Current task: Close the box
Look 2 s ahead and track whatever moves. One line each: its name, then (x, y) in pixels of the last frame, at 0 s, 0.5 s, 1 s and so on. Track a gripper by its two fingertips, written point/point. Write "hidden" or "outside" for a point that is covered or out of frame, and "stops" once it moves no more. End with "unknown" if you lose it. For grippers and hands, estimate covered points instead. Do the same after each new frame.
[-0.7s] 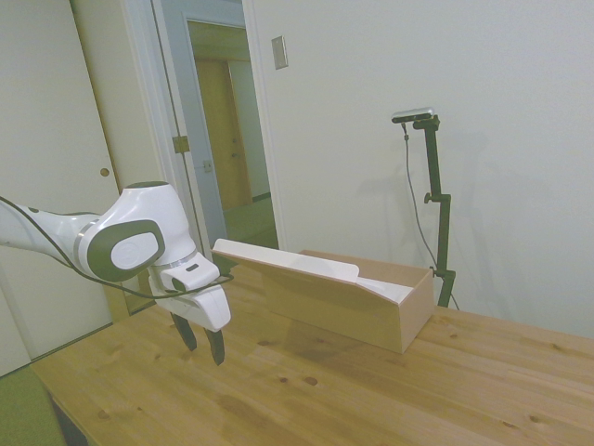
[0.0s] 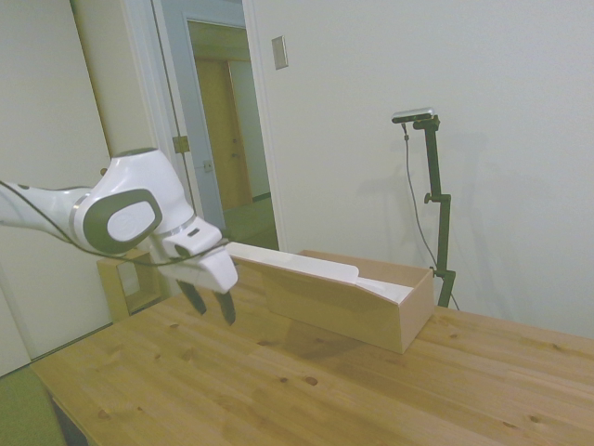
brown cardboard box with hinged lid: (340, 295) (340, 287) (342, 280) (346, 283) (351, 292)
gripper: (230, 326)/(204, 315) (278, 257)/(251, 253) (320, 240)/(293, 237) (321, 242)/(294, 240) (260, 294)/(237, 286)

